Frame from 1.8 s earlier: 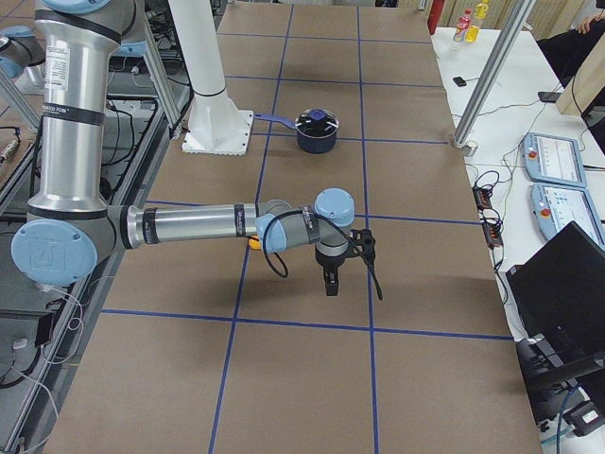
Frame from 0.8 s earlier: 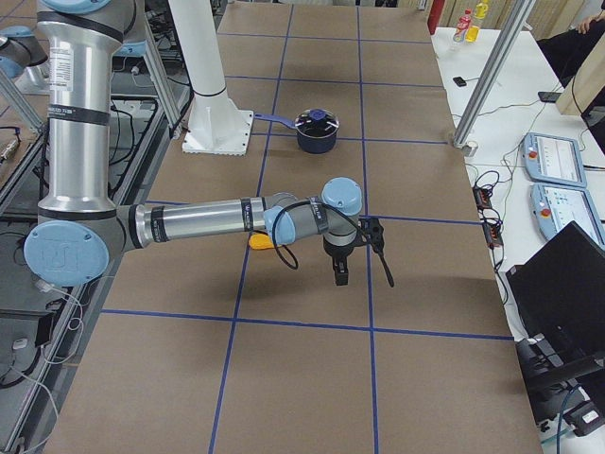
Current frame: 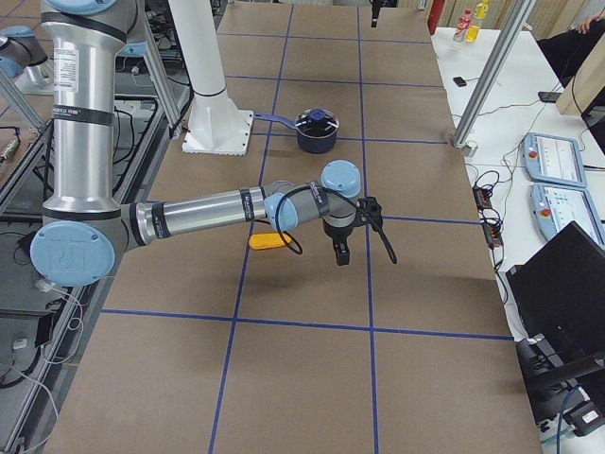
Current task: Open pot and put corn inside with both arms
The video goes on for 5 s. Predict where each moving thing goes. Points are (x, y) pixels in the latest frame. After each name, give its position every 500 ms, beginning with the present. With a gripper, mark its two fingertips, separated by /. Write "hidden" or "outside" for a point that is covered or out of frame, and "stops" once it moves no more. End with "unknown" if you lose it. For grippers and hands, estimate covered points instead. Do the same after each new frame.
robot's left gripper: (371, 30)/(371, 38) (366, 54)/(366, 64) (362, 70)/(360, 81) (354, 79)/(351, 90) (345, 89)/(341, 101) (341, 93)/(337, 104) stops
robot's right gripper: (332, 230)/(339, 256) (320, 225)/(328, 251) (300, 227)/(308, 251) (285, 223)/(291, 246) (276, 224)/(283, 246) (262, 226)/(268, 247) (256, 228)/(261, 249) (256, 229)/(262, 248) (256, 236)/(262, 254) (256, 240)/(260, 253) (257, 239)/(261, 250)

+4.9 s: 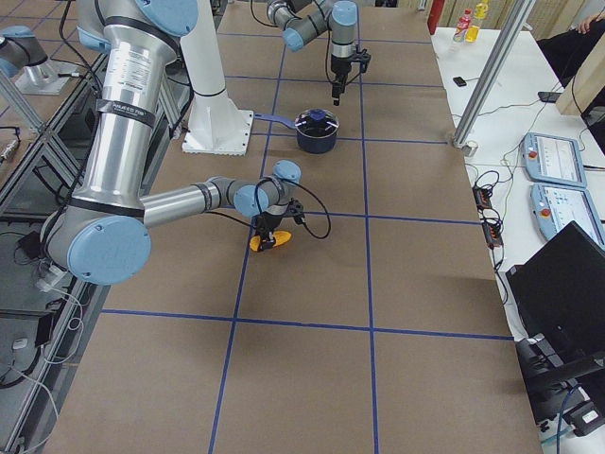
yellow corn cob: (270, 240) (281, 235) (292, 230) (299, 226) (302, 223) (303, 223) (303, 222) (303, 222) (310, 207) (320, 184) (329, 162)
glass lid with blue knob: (317, 121) (317, 121) (317, 121) (317, 121) (317, 121) (317, 121) (317, 121) (317, 121) (319, 116) (323, 107) (328, 98)
robot's left gripper: (340, 94)/(335, 106) (338, 95)/(332, 107) (330, 102)/(323, 113) (325, 105)/(317, 116) (320, 108)/(313, 119) (319, 109)/(312, 120) (317, 111)/(311, 122) (316, 114)/(311, 122) (315, 113)/(310, 121) (318, 106)/(312, 113) (329, 95)/(325, 101)
robot's right gripper: (257, 240)/(260, 250) (266, 240)/(270, 250) (277, 233)/(281, 243) (288, 223)/(292, 234) (289, 223)/(293, 233) (289, 223)/(293, 233) (289, 222)/(293, 233) (290, 222)/(294, 232) (293, 218)/(297, 228) (302, 203)/(307, 213) (316, 162)/(321, 171)

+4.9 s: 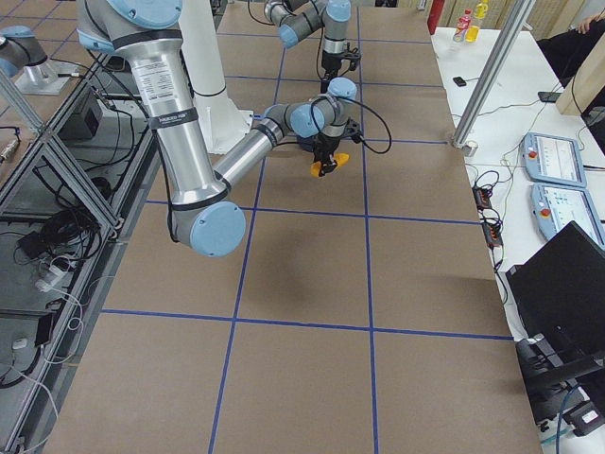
yellow corn cob: (329, 165) (328, 146) (327, 128) (324, 116) (317, 123) (311, 130) stops
glass lid with blue knob: (327, 99) (335, 87) (343, 75) (350, 65) (352, 62) (354, 59) (350, 54) (346, 56) (343, 59) (342, 61) (342, 64)
robot's left gripper: (328, 96)/(323, 103) (339, 86)/(334, 93) (345, 78)/(340, 83) (350, 64)/(345, 69) (353, 55)/(347, 60) (352, 50)/(346, 56) (349, 45)/(342, 50) (345, 47)/(339, 52) (343, 50)/(337, 54) stops
robot's right gripper: (315, 168)/(320, 178) (315, 137)/(319, 146) (315, 117)/(318, 126) (314, 115)/(317, 124) (312, 110)/(318, 125) (311, 106)/(318, 124) (313, 104)/(320, 122) (317, 108)/(323, 126) stops

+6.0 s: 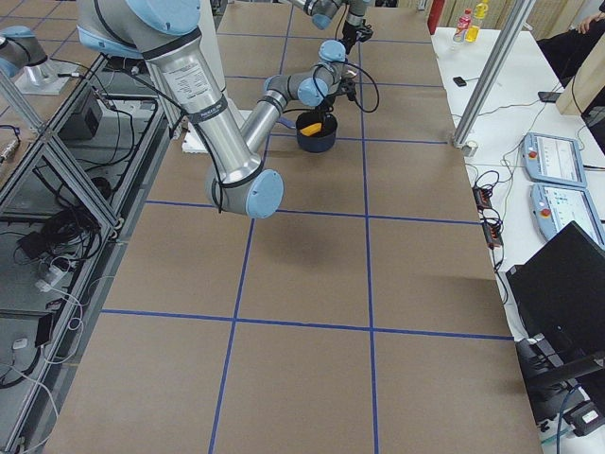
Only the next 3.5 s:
robot's left gripper: (344, 54)/(335, 60) (347, 48)/(337, 53) (352, 17)/(345, 24) outside/(344, 7) outside/(341, 1) stops
robot's right gripper: (317, 112)/(323, 130) (322, 112)/(328, 130) (336, 119)/(341, 138) (349, 143)/(356, 163) (369, 176)/(373, 197) (383, 223)/(387, 248) (355, 264)/(357, 294) (335, 286)/(336, 317)

